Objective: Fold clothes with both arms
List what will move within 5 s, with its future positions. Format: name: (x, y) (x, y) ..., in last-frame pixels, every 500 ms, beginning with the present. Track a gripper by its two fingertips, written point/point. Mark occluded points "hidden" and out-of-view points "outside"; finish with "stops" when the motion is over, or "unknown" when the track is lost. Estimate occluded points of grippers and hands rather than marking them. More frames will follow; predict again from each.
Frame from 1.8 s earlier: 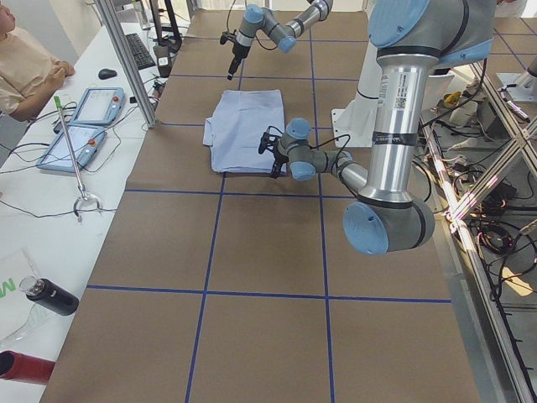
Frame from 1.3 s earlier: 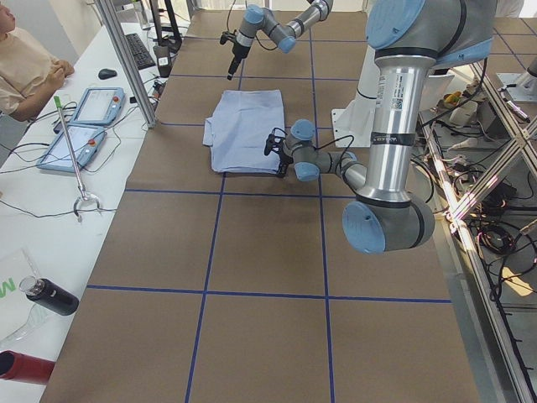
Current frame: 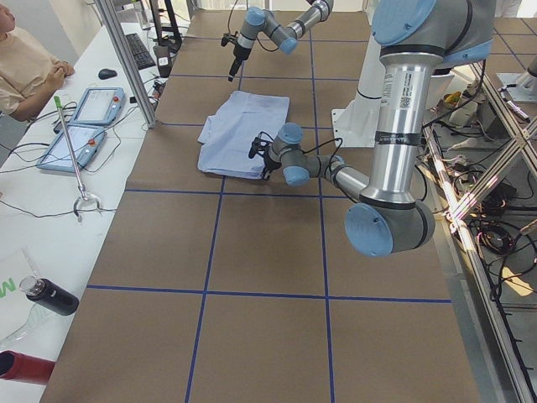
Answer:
light blue shirt: (243, 134) (237, 134) (231, 134) (227, 134) (227, 135) (227, 136) (227, 136) (228, 136) (230, 135) (233, 134) (238, 132)
robot's left gripper: (264, 175)/(264, 175) (215, 182)/(215, 182) (183, 167)/(183, 167) (180, 164)/(185, 156) (188, 167)/(198, 152) (190, 171)/(199, 156) (190, 172)/(200, 157) (190, 172)/(200, 157) (190, 171)/(200, 156) (206, 159)/(214, 142) (265, 149)/(270, 129)
robot's right gripper: (230, 82)/(235, 74) (231, 82)/(235, 75) (231, 83)/(236, 76) (236, 90)/(242, 83) (246, 99)/(254, 92) (256, 105)/(264, 99) (259, 106)/(266, 101) (262, 106)/(265, 104) (263, 104)/(263, 104) (277, 99)/(277, 99) (285, 96)/(285, 96)

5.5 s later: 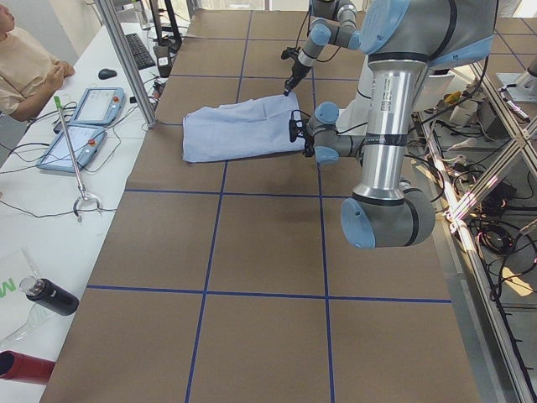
light blue shirt: (243, 130) (243, 130) (243, 130) (243, 130) (244, 129) (244, 129) (259, 125) (271, 123) (265, 126) (260, 128) (255, 128)
robot's left gripper: (304, 153)/(303, 135) (307, 149)/(305, 135) (304, 147)/(302, 137) (302, 149)/(300, 140) (302, 149)/(300, 143) (302, 141)/(302, 141) (312, 115)/(312, 115) (310, 106)/(310, 105) (272, 117)/(272, 117) (247, 127)/(247, 127) (237, 138)/(237, 138)
robot's right gripper: (285, 95)/(286, 95) (285, 95)/(286, 95) (285, 95)/(286, 95) (285, 95)/(286, 95) (285, 95)/(286, 95) (286, 94)/(286, 94) (300, 80)/(301, 80) (300, 69)/(301, 69) (276, 80)/(276, 79) (256, 89)/(256, 89) (244, 100)/(244, 100)

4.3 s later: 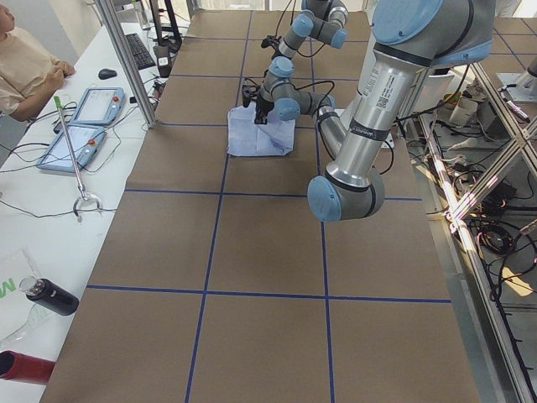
robot's left gripper: (257, 123)/(257, 123) (241, 132)/(241, 132) (233, 143)/(233, 143) (221, 149)/(225, 137) (214, 161)/(225, 146) (200, 193)/(218, 179) (200, 226)/(219, 208) (209, 263)/(222, 238) (234, 280)/(242, 251) (249, 275)/(254, 246) (250, 274)/(255, 245)
robot's right gripper: (264, 84)/(265, 84) (249, 95)/(249, 95) (240, 102)/(241, 101) (232, 95)/(237, 88) (236, 65)/(239, 56) (251, 25)/(249, 17) (277, 7)/outside (289, 5)/outside stops

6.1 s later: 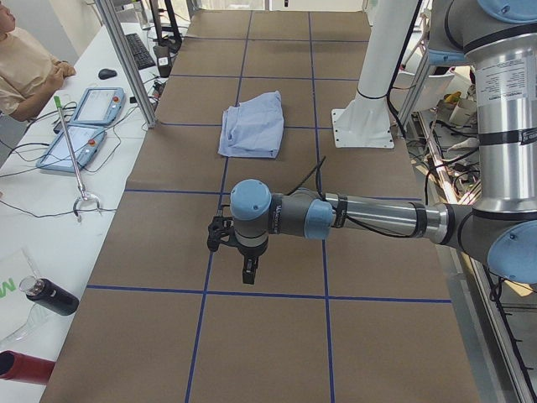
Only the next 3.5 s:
robot's left gripper: (251, 278)/(256, 249) (250, 277)/(256, 248) (251, 279)/(256, 250) (260, 286)/(264, 257) (267, 297)/(269, 267) (268, 300)/(270, 270) (265, 296)/(268, 266) (259, 289)/(263, 259)

